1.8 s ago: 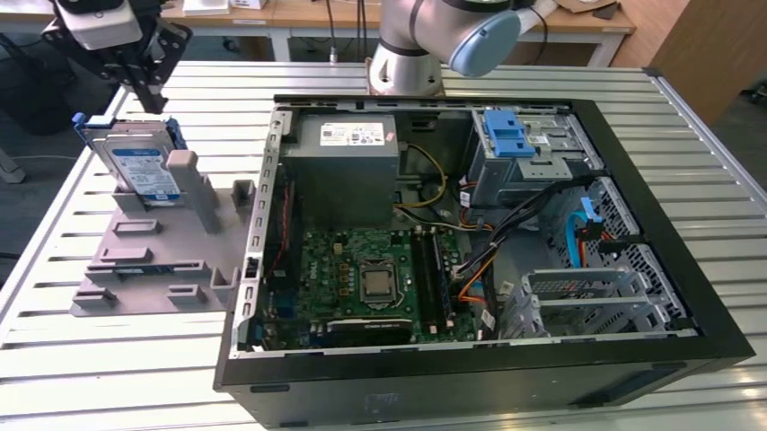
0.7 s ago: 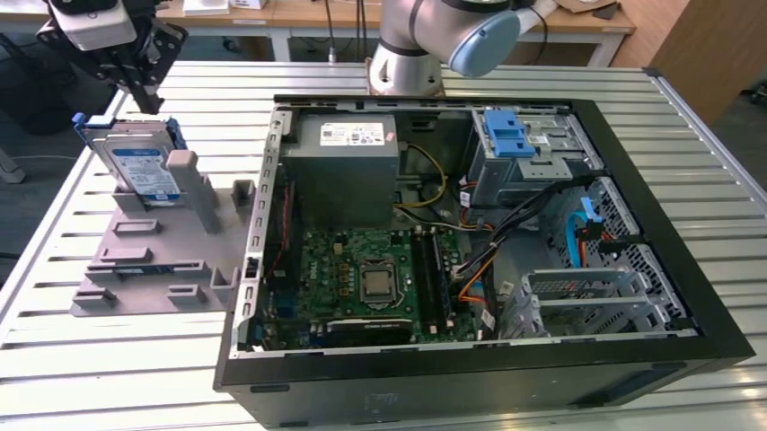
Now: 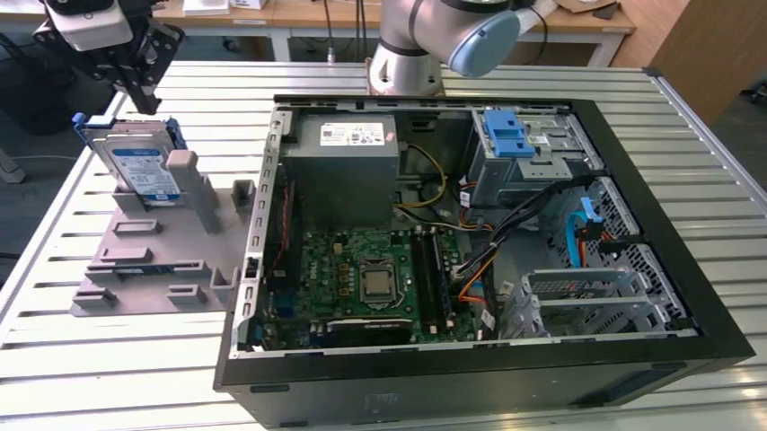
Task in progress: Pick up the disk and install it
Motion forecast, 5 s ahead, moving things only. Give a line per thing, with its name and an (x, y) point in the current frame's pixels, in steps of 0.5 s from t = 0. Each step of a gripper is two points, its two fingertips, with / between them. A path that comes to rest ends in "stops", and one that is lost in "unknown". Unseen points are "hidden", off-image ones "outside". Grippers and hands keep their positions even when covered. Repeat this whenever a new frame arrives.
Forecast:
gripper: (153, 114)/(152, 114) (151, 114)/(150, 114) (149, 115)/(149, 115) (147, 115)/(146, 115) (145, 115)/(144, 115) (143, 115)/(142, 115) (138, 115)/(137, 115) (130, 114)/(129, 114) (118, 111)/(117, 110) (101, 108)/(101, 108) (93, 108)/(92, 108)

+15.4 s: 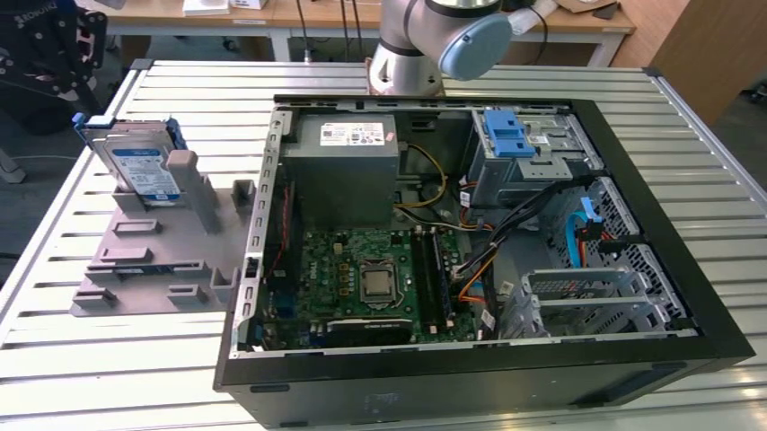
gripper: (94, 116)/(93, 117) (94, 117)/(93, 118) (94, 118)/(93, 118) (96, 116)/(95, 116) (97, 114)/(97, 115) (98, 115)/(98, 116) (97, 117)/(97, 117) (96, 116)/(96, 117) (100, 111)/(92, 123) (103, 105)/(88, 127) (103, 104)/(87, 128)

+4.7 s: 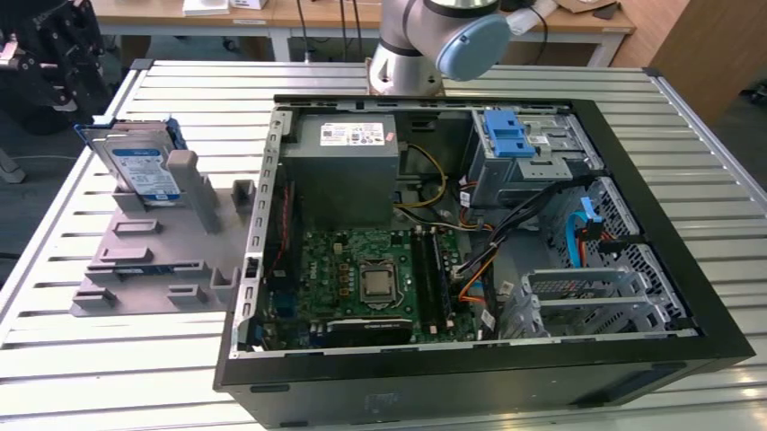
gripper: (103, 104)/(87, 128) (103, 104)/(87, 128) (103, 104)/(86, 128) (102, 105)/(86, 128) (104, 109)/(88, 132) (108, 113)/(92, 137) (109, 114)/(93, 137) (109, 117)/(94, 140) (109, 120)/(96, 143) (111, 124)/(97, 148) (113, 128)/(100, 150)

